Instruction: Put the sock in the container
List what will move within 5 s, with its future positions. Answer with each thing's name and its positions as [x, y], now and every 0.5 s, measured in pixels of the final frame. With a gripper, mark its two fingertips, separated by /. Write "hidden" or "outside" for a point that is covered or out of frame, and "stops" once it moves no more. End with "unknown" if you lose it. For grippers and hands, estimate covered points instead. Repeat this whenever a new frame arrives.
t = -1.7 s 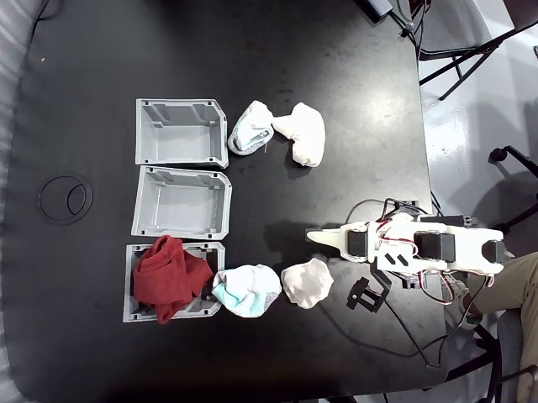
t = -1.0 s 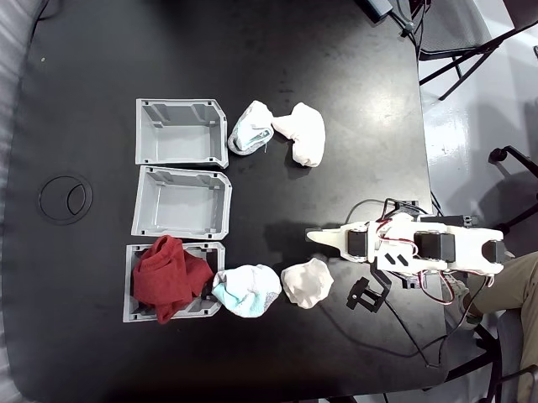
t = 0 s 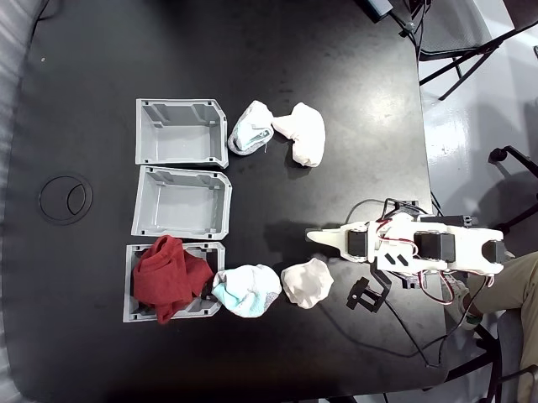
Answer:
gripper: [307, 234]/[307, 234] [307, 234]/[307, 234] [307, 234]/[307, 234] [307, 234]/[307, 234] [307, 234]/[307, 234] [309, 252]/[309, 253] [310, 286]/[310, 286] [310, 295]/[310, 295] [310, 286]/[310, 286] [305, 288]/[297, 305] [318, 279]/[303, 308]

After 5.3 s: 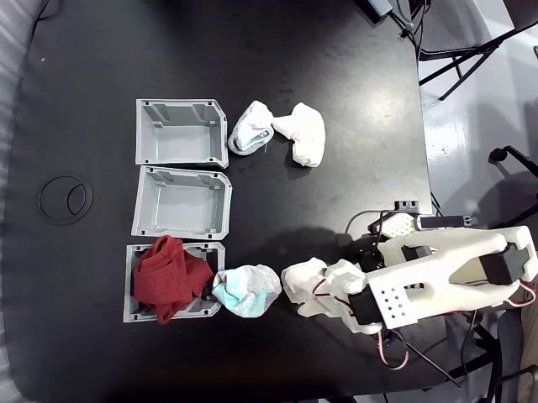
white balled-up sock: [306, 281] [308, 273] [296, 264] [262, 216] [230, 195] [199, 190] [176, 189] [188, 202] stops
gripper: [315, 278]/[300, 307] [314, 272]/[303, 289] [294, 271]/[292, 273] [258, 223]/[255, 225] [216, 197]/[213, 199] [182, 193]/[179, 194] [181, 197]/[162, 205] [198, 200]/[173, 211] [201, 213]/[201, 213] [239, 215]/[239, 215] [348, 216]/[348, 216]

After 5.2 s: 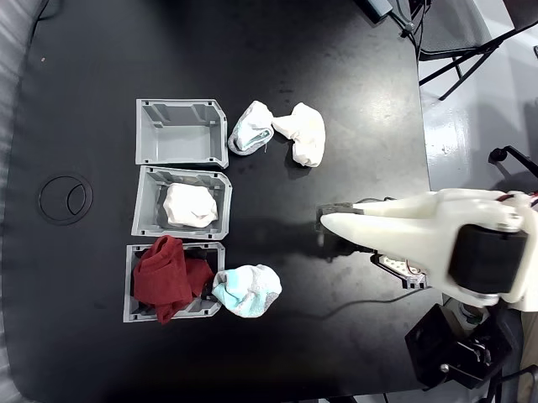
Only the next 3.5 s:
gripper: [330, 217]/[330, 217] [361, 236]/[361, 236] [348, 237]/[348, 237] [318, 225]/[318, 225] [311, 226]/[311, 226] stops

